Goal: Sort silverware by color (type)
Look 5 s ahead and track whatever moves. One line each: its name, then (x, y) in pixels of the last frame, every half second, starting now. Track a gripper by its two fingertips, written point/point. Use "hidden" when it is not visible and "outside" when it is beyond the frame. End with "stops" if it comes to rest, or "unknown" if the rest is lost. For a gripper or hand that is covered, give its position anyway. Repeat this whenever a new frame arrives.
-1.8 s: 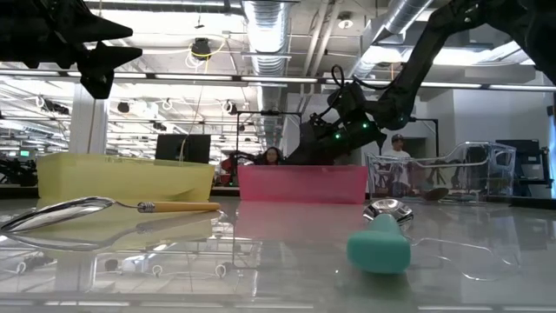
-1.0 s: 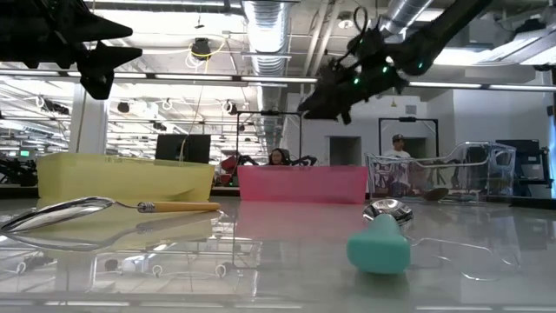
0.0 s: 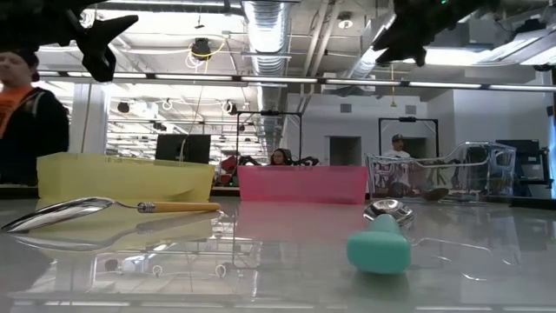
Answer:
robot's left gripper: (137, 18)/outside (133, 10)/outside (135, 13)/outside (136, 9)/outside (140, 20)/(131, 3) (140, 27)/(131, 11) (139, 24)/(128, 6) (135, 18)/outside (133, 18)/outside (131, 20)/(116, 0) (131, 23)/(117, 4)
robot's right gripper: (370, 49)/(373, 61) (417, 6)/(417, 22) (459, 5)/(452, 26) (449, 34)/(439, 53) (442, 33)/(428, 55) (430, 55)/(421, 77) (423, 23)/(411, 51) (394, 27)/(386, 58) (374, 29)/(368, 64) (438, 7)/(414, 59) outside/(526, 88)

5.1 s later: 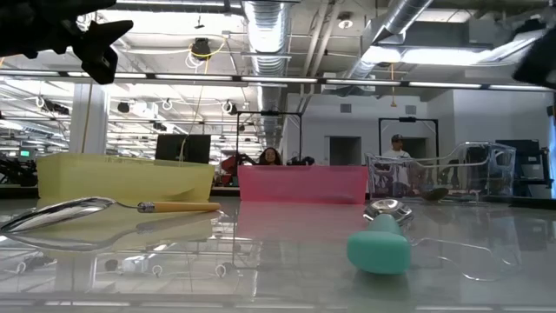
metal spoon: hidden hidden hidden hidden hidden hidden hidden (530, 187) (508, 133) (486, 72) (473, 66)
robot's right gripper: outside outside outside outside outside outside outside outside outside (502, 78)/(500, 79) (460, 62)/(460, 62)

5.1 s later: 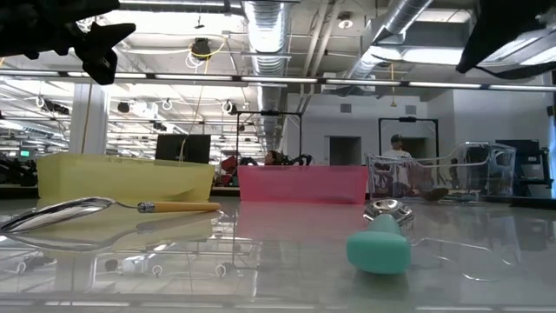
metal spoon: (471, 68) (448, 85) (444, 86) (446, 83) (442, 98) (440, 121) (432, 137) (427, 148) (423, 157) (423, 169) (430, 185)
robot's left gripper: (134, 26)/(121, 8) (135, 28)/(123, 10) (135, 29)/(123, 10) (136, 29)/(124, 11) (136, 29)/(124, 11) (138, 32)/(127, 15) (139, 34)/(129, 17) (139, 34)/(129, 17) (140, 35)/(131, 19) (141, 41)/(133, 26) (142, 42)/(133, 26)
robot's right gripper: (457, 69)/(457, 70) (423, 84)/(424, 84) (421, 87)/(421, 87) (426, 84)/(426, 84) (426, 98)/(427, 99) (432, 121)/(433, 121) (421, 139)/(422, 139) (419, 150)/(420, 150) (414, 162)/(415, 163) (417, 174)/(418, 174) (421, 187)/(422, 188)

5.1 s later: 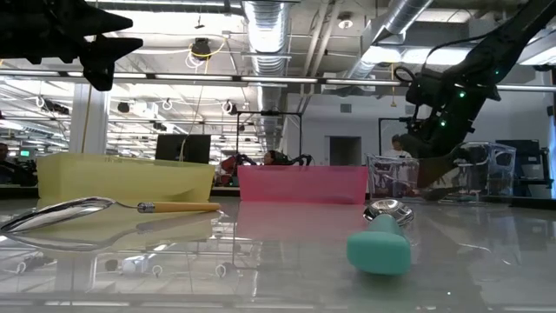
robot's left gripper: (141, 42)/(133, 26) (141, 42)/(133, 26) (141, 42)/(133, 26) (141, 42)/(133, 26) (142, 43)/(134, 27) (138, 35)/(128, 17) (135, 18)/outside (136, 20)/(124, 1) (139, 24)/(129, 6) stops
robot's right gripper: (419, 187)/(421, 188) (420, 187)/(423, 188) (418, 187)/(425, 188) (411, 163)/(418, 165) (391, 78)/(393, 85) (405, 5)/(399, 18) outside outside outside stops

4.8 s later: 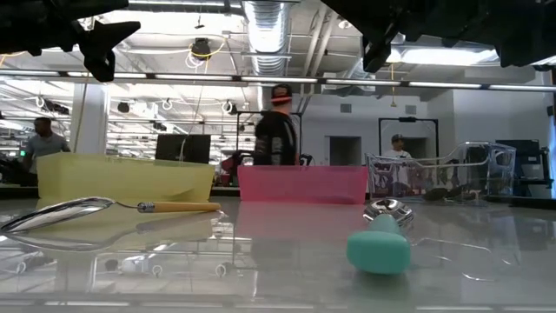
robot's right gripper: outside outside outside/(317, 3) (307, 6)/(307, 19) (309, 33)/(311, 44) (313, 45)/(314, 55) (325, 4)/(322, 18) outside outside outside outside

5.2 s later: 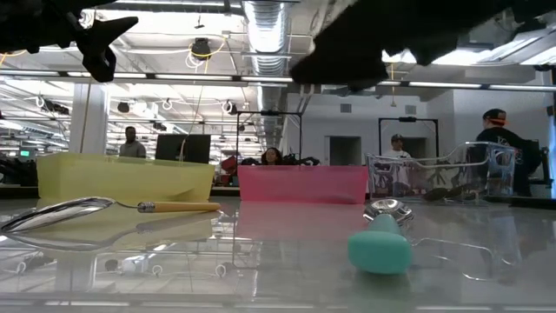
robot's left gripper: (137, 19)/outside (137, 23)/(126, 2) (138, 25)/(127, 5) (138, 26)/(127, 6) (138, 28)/(128, 8) stops
robot's right gripper: (318, 42)/(295, 73) (309, 40)/(282, 66) (353, 128)/(315, 127) (370, 128)/(320, 114) (368, 180)/(320, 160) (327, 146)/(298, 132) (370, 165)/(323, 143) (420, 218)/(348, 189) (411, 218)/(338, 193) (408, 214)/(334, 196) (400, 235)/(330, 214)

